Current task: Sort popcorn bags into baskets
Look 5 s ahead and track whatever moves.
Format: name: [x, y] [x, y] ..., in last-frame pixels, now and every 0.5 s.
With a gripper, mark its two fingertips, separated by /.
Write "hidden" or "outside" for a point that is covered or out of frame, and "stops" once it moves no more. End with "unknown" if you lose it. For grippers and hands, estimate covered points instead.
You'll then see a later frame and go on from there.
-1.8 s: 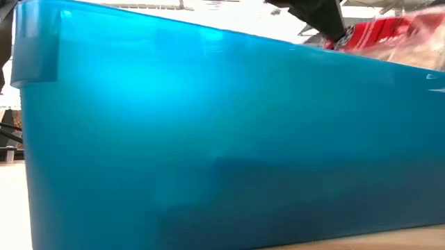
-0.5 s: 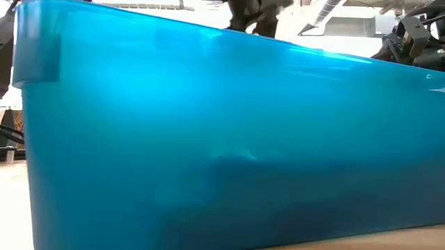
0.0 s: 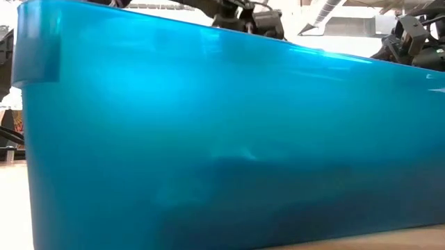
red popcorn bag: hidden hidden hidden hidden hidden [295, 31] [261, 31] [274, 62] [316, 142] [313, 140] [312, 140]
left gripper: [233, 104]/[264, 104] [207, 131]/[233, 131] [203, 138]/[218, 138] [208, 123]/[213, 122] [212, 76]/[218, 75] [234, 41]/[243, 31] [197, 26]/[207, 17] [184, 37]/[200, 31] [187, 49]/[230, 42] [261, 28]/[293, 1] [256, 63]/[287, 52]

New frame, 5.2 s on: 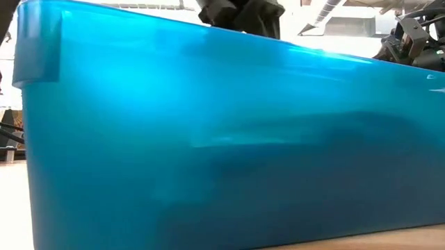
red popcorn bag: [311, 140] [307, 131] [289, 128] [280, 127] [276, 127] [271, 125] stops
left gripper: [254, 76]/[285, 73] [205, 115]/[240, 111] [267, 70]/[283, 66] [277, 74]/[291, 71] [256, 104]/[276, 101] [259, 97]/[279, 96] [260, 90]/[279, 88] [231, 98]/[248, 96] [215, 94]/[232, 92] [210, 67]/[226, 63] [188, 34]/[201, 30]
right gripper: [365, 64]/[375, 68] [366, 67]/[377, 71] [366, 67]/[377, 71] [368, 70]/[378, 74] [370, 75]/[380, 78] [370, 75]/[380, 78] [370, 75]/[380, 78] [369, 76]/[379, 79] [360, 77]/[370, 80] [330, 85]/[340, 88] [285, 106]/[296, 108]

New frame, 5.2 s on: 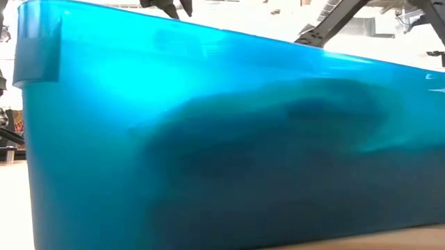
translucent blue basket: [229, 129] [229, 129] [229, 129] [229, 129] [229, 129] [229, 129] [229, 129] [229, 129] [235, 134] [232, 140] [232, 140]
red popcorn bag: [270, 125] [270, 125] [270, 125] [270, 125] [270, 125] [270, 125] [270, 125] [270, 125] [264, 126] [241, 129] [241, 129]
left gripper: [179, 21]/[191, 17] [179, 21]/[189, 15] [177, 22]/[188, 19] [177, 22]/[188, 19] [178, 28]/[190, 25] [182, 59]/[198, 56] [115, 45]/[132, 42] outside outside [167, 94]/[177, 92] [191, 122]/[205, 122]
right gripper: [268, 115]/[278, 117] [222, 87]/[233, 89] [233, 115]/[243, 117] [233, 116]/[243, 118] [236, 105]/[245, 107] [254, 94]/[261, 95] [291, 64]/[295, 65] [296, 56]/[300, 56] stops

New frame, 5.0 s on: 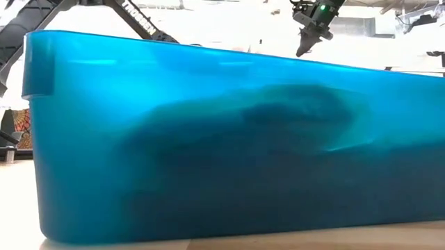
red popcorn bag: hidden hidden hidden hidden hidden hidden hidden hidden [256, 42] [318, 43] [335, 33]
left gripper: [191, 122]/[205, 122] [193, 122]/[209, 122] [188, 120]/[207, 120] [170, 117]/[194, 117] [157, 120]/[184, 120] [161, 137]/[180, 137] [166, 131]/[175, 130] [191, 98]/[197, 96] [243, 49]/[248, 46] [291, 60]/[298, 54] [300, 56]/[311, 45]
right gripper: [296, 56]/[299, 56] [295, 55]/[298, 56] [298, 52]/[301, 53] [306, 47]/[310, 48] [315, 42]/[318, 44] [321, 42]/[324, 43] [324, 39]/[327, 40] [331, 30]/[334, 32] [341, 19]/[345, 20] [346, 12]/[350, 12] [347, 17]/[350, 18]

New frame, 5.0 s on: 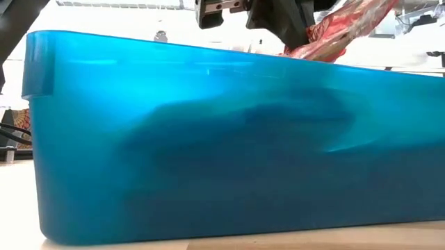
red popcorn bag: [335, 33] hidden hidden hidden hidden hidden hidden [379, 134] stops
left gripper: [300, 56]/[311, 45] [291, 80]/[302, 74] [282, 104]/[292, 103] [275, 110]/[298, 108] [287, 115]/[312, 111] [294, 120]/[314, 116] [302, 123]/[317, 120] [284, 103]/[300, 101] [233, 92]/[248, 92] [223, 107]/[244, 107] [216, 119]/[239, 119]

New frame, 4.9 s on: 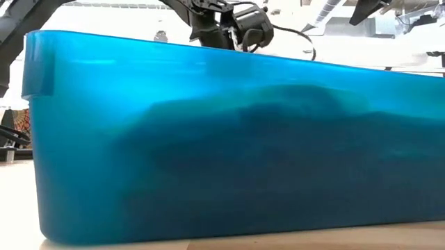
red popcorn bag: hidden hidden hidden hidden [222, 11] [223, 18] [208, 32] [206, 57] [218, 87] [226, 106] [226, 107]
left gripper: [216, 118]/[240, 118] [218, 125]/[236, 125] [221, 133]/[231, 133] outside outside outside [193, 17]/[203, 12] [195, 34]/[212, 30] [197, 61]/[226, 58] [218, 72]/[249, 71] [252, 66]/[278, 68]

